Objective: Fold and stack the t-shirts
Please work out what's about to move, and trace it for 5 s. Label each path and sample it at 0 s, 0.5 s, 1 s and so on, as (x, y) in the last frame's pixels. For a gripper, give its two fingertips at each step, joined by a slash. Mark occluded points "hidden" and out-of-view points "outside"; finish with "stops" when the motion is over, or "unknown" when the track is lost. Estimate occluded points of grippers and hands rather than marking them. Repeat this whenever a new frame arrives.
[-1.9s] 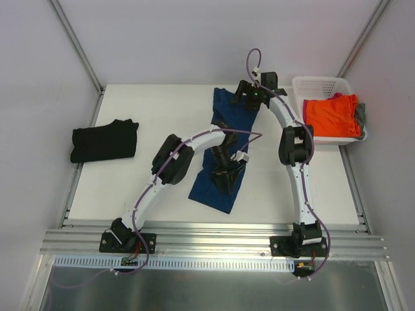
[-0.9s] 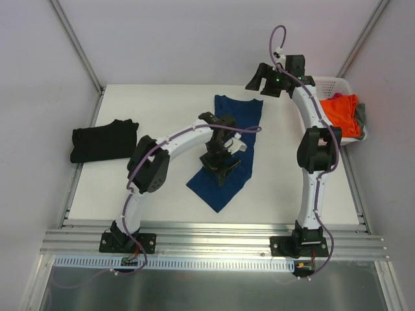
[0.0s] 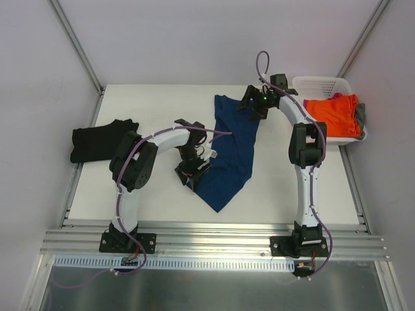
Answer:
robot's left gripper: (185, 184)/(195, 191) (192, 194)/(193, 194) (193, 205)/(194, 205) (202, 210)/(203, 210) (205, 213)/(216, 222) (194, 188)/(206, 202) (192, 152)/(211, 161) (179, 168)/(199, 167) (188, 191)/(203, 185) (193, 201)/(205, 196) (199, 210)/(208, 206)
robot's right gripper: (235, 110)/(248, 117) (226, 110)/(238, 116) (220, 107)/(233, 112) (214, 105)/(228, 110) (211, 104)/(224, 109) (236, 99)/(251, 103) (249, 164)/(264, 178) (256, 177)/(271, 192) (249, 193)/(263, 208) (238, 199)/(249, 212) (239, 205)/(247, 215)

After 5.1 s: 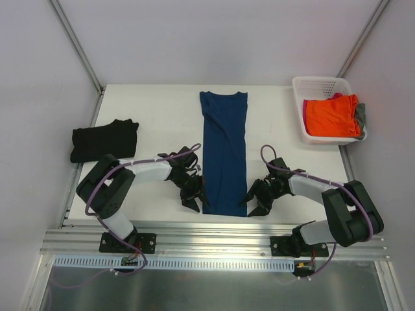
navy blue t-shirt: (224, 153) (224, 153) (225, 146) (225, 138) (225, 130) (225, 128) (224, 126) (224, 126) (224, 125) (222, 119) (222, 119)
robot's left gripper: (200, 210)/(209, 206) (202, 211)/(208, 209) (207, 205)/(209, 204) (212, 178)/(213, 178) (205, 152)/(205, 152) (206, 136)/(207, 136) (199, 124)/(212, 123) (187, 123)/(207, 123) (171, 114)/(194, 116) (168, 129)/(190, 131) (168, 127)/(190, 130)
robot's right gripper: (239, 205)/(247, 215) (238, 204)/(245, 212) (242, 201)/(242, 201) (243, 173)/(243, 173) (247, 150)/(247, 150) (244, 139)/(244, 139) (240, 118)/(249, 128) (235, 118)/(248, 129) (219, 133)/(232, 142) (218, 106)/(231, 112) (225, 103)/(240, 109)

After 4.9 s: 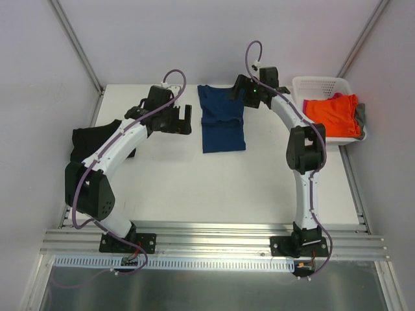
robot's left gripper: (168, 128)/(190, 130) (169, 123)/(191, 126) (169, 123)/(191, 126) (169, 124)/(191, 126) (171, 128)/(193, 131) (187, 146)/(202, 144) (200, 149)/(210, 145) (204, 149)/(212, 145) (204, 151)/(212, 147) (204, 152)/(211, 148) (206, 153)/(207, 153)
robot's right gripper: (226, 99)/(241, 104) (214, 114)/(228, 118) (212, 121)/(226, 125) (215, 99)/(228, 104) (231, 103)/(245, 109) (243, 128)/(254, 138) (242, 139)/(251, 148) (233, 145)/(240, 153) (233, 143)/(240, 151) (240, 144)/(244, 149) (241, 148)/(241, 148)

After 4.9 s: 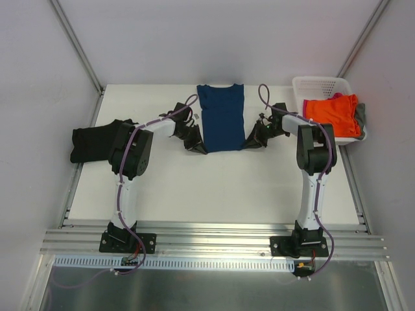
navy blue t-shirt: (222, 118) (225, 123) (226, 129) (226, 132) (226, 130) (226, 128) (226, 126) (227, 126) (229, 128) (223, 134) (172, 140)
robot's left gripper: (206, 153)/(207, 153) (202, 156)/(203, 155) (198, 149)/(198, 148) (196, 145)/(196, 145) (202, 120)/(203, 119) (198, 110)/(214, 110) (189, 102)/(208, 104) (188, 119)/(202, 116) (207, 124)/(219, 119) (214, 133)/(215, 132) (160, 125)/(161, 125)
robot's right gripper: (241, 147)/(242, 147) (243, 150)/(243, 151) (244, 155)/(244, 155) (243, 152)/(243, 152) (245, 131)/(245, 131) (238, 114)/(250, 122) (232, 106)/(246, 111) (233, 120)/(246, 128) (235, 122)/(249, 130) (235, 124)/(248, 133) (257, 115)/(268, 127)

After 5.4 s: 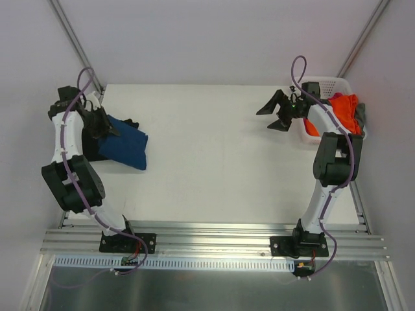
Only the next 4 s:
navy blue t-shirt: (123, 143) (109, 122) (106, 126) (106, 136) (102, 138) stops
robot's left gripper: (117, 135)/(119, 134) (102, 109)/(104, 109) (101, 116)/(102, 116) (94, 131)/(96, 130) (87, 136)/(89, 135) (84, 141)/(87, 140) (70, 136)/(94, 133) (111, 87)/(138, 86) (159, 75)/(183, 78)
robot's right gripper: (257, 114)/(268, 127) (256, 119)/(267, 132) (255, 119)/(266, 131) (254, 121)/(265, 134) (248, 124)/(260, 136) (247, 125)/(258, 136) (251, 124)/(265, 132) (283, 111)/(302, 117) (310, 106)/(336, 111)

